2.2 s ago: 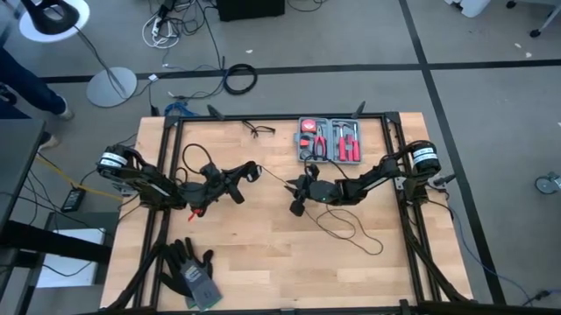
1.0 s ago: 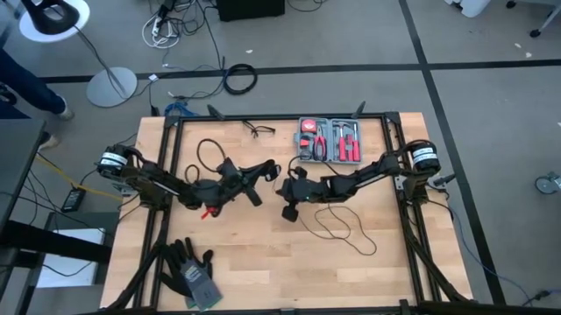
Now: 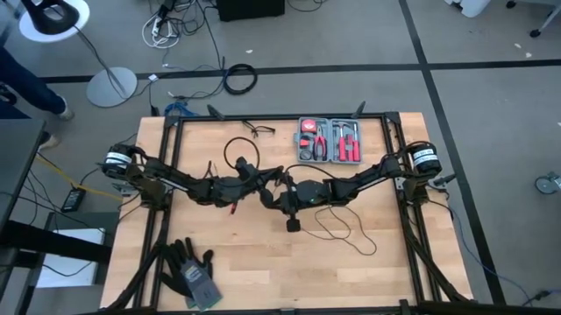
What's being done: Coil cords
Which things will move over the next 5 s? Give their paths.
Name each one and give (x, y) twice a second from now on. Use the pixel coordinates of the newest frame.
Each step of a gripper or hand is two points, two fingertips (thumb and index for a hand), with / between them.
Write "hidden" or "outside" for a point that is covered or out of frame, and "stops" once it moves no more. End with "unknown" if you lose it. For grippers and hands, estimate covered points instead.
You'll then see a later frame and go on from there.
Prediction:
black corded mouse: (280, 177) (273, 184) (264, 184) (257, 181) (253, 179) (253, 178) (253, 178) (253, 178) (260, 176) (265, 180) (267, 187)
robot's left gripper: (275, 170)/(275, 170) (271, 180)/(271, 180) (265, 182)/(265, 182) (249, 173)/(249, 173) (247, 172)/(247, 172) (246, 171)/(246, 171) (246, 171)/(246, 171) (247, 171)/(247, 171) (253, 172)/(253, 172) (264, 172)/(264, 172) (265, 182)/(265, 182)
robot's right gripper: (267, 208)/(267, 208) (267, 196)/(267, 196) (281, 186)/(282, 185) (289, 194)/(290, 192) (299, 186)/(301, 183) (300, 185)/(303, 179) (283, 188)/(287, 180) (284, 185)/(285, 183) (283, 184)/(283, 184) (261, 202)/(261, 202) (272, 185)/(272, 185)

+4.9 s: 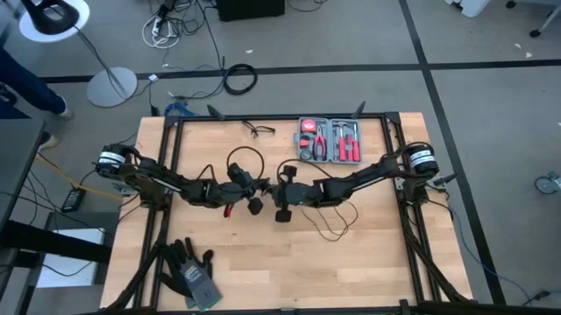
black corded mouse: (266, 186) (271, 190) (257, 180) (252, 178) (252, 178) (253, 178) (254, 178) (256, 183) stops
robot's left gripper: (264, 181)/(264, 181) (268, 183)/(268, 183) (251, 174)/(251, 174) (246, 171)/(246, 171) (246, 171)/(246, 171) (247, 172)/(247, 172) (247, 172)/(247, 172) (250, 178)/(250, 178) (250, 179)/(250, 179) (251, 181)/(251, 181) (252, 187)/(252, 187)
robot's right gripper: (268, 190)/(268, 190) (286, 189)/(286, 188) (297, 193)/(298, 190) (305, 182)/(307, 179) (303, 186)/(306, 180) (303, 184)/(307, 173) (291, 195)/(295, 187) (266, 190)/(268, 183) (264, 188)/(265, 183) (265, 187)/(265, 187) (264, 184)/(264, 184)

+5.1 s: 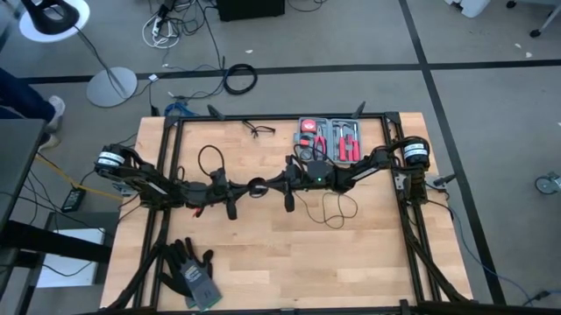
black corded mouse: (258, 187) (258, 187) (257, 183) (255, 179) (262, 179) (272, 180) stops
hand on the left: outside outside outside outside outside (42, 107)/(44, 116) (162, 72)/(164, 80) (298, 41)/(298, 49) (375, 60)/(369, 69) (501, 50)/(490, 56) outside
robot's left gripper: (252, 189)/(252, 189) (252, 188)/(252, 188) (247, 179)/(247, 179) (247, 178)/(247, 178) (252, 175)/(252, 175) (263, 180)/(263, 180) stops
robot's right gripper: (264, 182)/(264, 182) (264, 184)/(264, 184) (273, 188)/(273, 184) (308, 183)/(309, 183) (302, 179)/(302, 179) (301, 191)/(302, 191) (301, 186)/(304, 181) (301, 182)/(303, 178) (284, 188)/(284, 188) (278, 187)/(278, 187) (292, 179)/(292, 179)

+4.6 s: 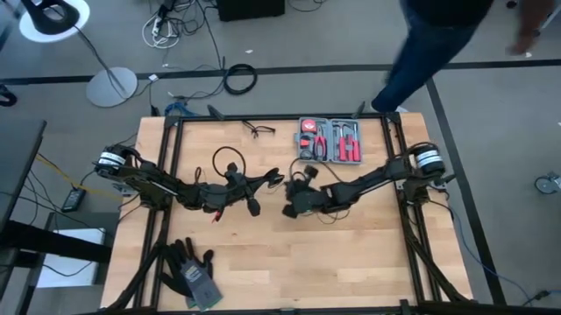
robot's left gripper: (266, 178)/(266, 178) (266, 176)/(266, 176) (265, 177)/(265, 177) (268, 184)/(268, 184) (268, 180)/(268, 180) (267, 177)/(267, 177) (267, 173)/(267, 173) (263, 168)/(263, 168) (260, 164)/(260, 164) (261, 172)/(261, 172) (261, 173)/(261, 173)
robot's right gripper: (285, 183)/(285, 183) (290, 183)/(290, 183) (271, 183)/(271, 183) (280, 167)/(280, 167) (283, 176)/(283, 176) (302, 183)/(302, 183) (301, 204)/(301, 204) (304, 203)/(306, 198) (327, 192)/(330, 183) (300, 183)/(303, 175) (281, 172)/(284, 164)

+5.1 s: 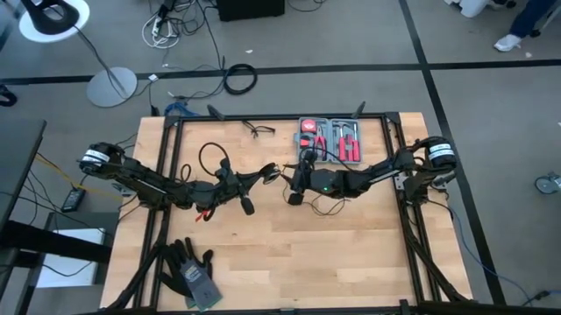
hand on the right: outside outside outside outside (414, 19)/(417, 25) (384, 21)/(388, 27) (311, 59)/(316, 64) (197, 71)/(202, 79) (131, 91)/(137, 97) (77, 107)/(86, 112) outside
robot's left gripper: (261, 173)/(261, 173) (262, 174)/(262, 174) (258, 167)/(258, 167) (256, 177)/(256, 177) (262, 185)/(262, 185) (260, 178)/(260, 178) (257, 175)/(257, 175) (257, 175)/(257, 175) (257, 169)/(257, 169) stops
robot's right gripper: (281, 174)/(284, 165) (284, 167)/(285, 166) (263, 187)/(263, 187) (264, 181)/(264, 181) (281, 175)/(281, 174) (285, 191)/(285, 190) (297, 202)/(297, 201) (290, 186)/(291, 182) (287, 187)/(289, 181) (284, 182)/(287, 177) (282, 182)/(282, 182)

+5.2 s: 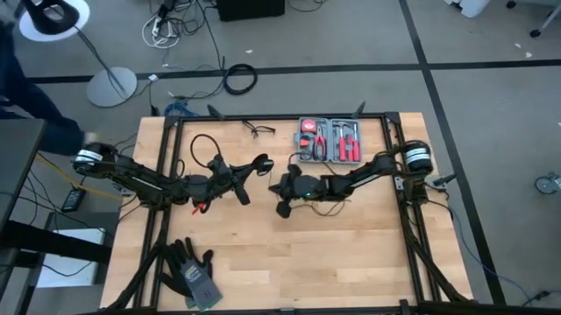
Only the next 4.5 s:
black corded mouse: (263, 165) (260, 169) (261, 179) (262, 181) (264, 183) (264, 180) (264, 177) (265, 174) (264, 171) (262, 167)
robot's left gripper: (254, 165)/(254, 165) (253, 169)/(253, 169) (255, 179)/(255, 179) (255, 182)/(255, 182) (257, 182)/(257, 182) (257, 179)/(257, 179) (256, 173)/(256, 173) (256, 173)/(256, 173) (257, 171)/(257, 171) (253, 166)/(253, 166)
robot's right gripper: (269, 189)/(269, 189) (250, 196)/(250, 196) (253, 192)/(253, 192) (272, 177)/(272, 176) (286, 187)/(286, 186) (307, 188)/(307, 187) (296, 196)/(298, 189) (293, 191)/(294, 190) (281, 189)/(281, 189) (258, 206)/(258, 206)

